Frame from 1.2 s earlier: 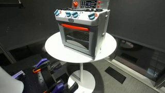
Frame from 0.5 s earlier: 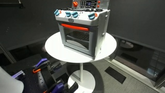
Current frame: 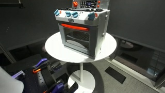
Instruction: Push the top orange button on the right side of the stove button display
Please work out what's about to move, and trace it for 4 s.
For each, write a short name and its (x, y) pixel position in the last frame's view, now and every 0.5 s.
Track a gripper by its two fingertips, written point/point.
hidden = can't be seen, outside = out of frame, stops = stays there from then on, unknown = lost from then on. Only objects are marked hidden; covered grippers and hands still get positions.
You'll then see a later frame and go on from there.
robot gripper: outside outside outside outside (99, 1)/(108, 3) (99, 2)/(108, 4) (98, 2)/(107, 4) (97, 1)/(104, 3) outside

